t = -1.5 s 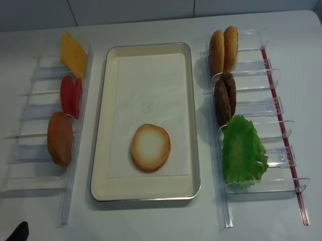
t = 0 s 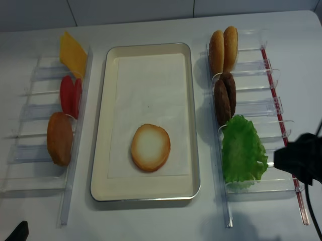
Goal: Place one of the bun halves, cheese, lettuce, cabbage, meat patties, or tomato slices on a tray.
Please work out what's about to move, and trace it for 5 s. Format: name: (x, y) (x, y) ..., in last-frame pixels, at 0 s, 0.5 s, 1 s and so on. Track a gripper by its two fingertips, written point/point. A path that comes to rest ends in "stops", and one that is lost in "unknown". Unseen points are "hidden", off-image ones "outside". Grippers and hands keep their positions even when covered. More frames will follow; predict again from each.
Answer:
round green lettuce leaf: (240, 150) (240, 150) (239, 151) (235, 148) (202, 129) (147, 139) (136, 145) (146, 146) (147, 147) (149, 147) (151, 146)
right gripper: (275, 164)/(277, 165) (244, 158)/(250, 159) (237, 148)/(253, 148) (239, 136)/(241, 136) (206, 118)/(209, 118) (149, 126)/(151, 126) (138, 134)/(141, 133) (155, 135)/(157, 134) (156, 137)/(159, 136) (155, 137)/(168, 132) (158, 121)/(179, 111)

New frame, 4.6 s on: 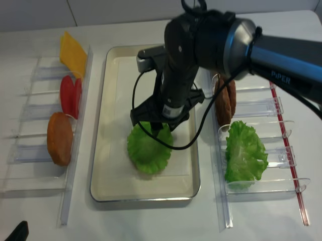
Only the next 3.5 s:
right gripper: (154, 137)/(172, 131) (160, 111)/(182, 101) (180, 86)/(203, 76) (240, 122)/(261, 123) outside outside outside outside

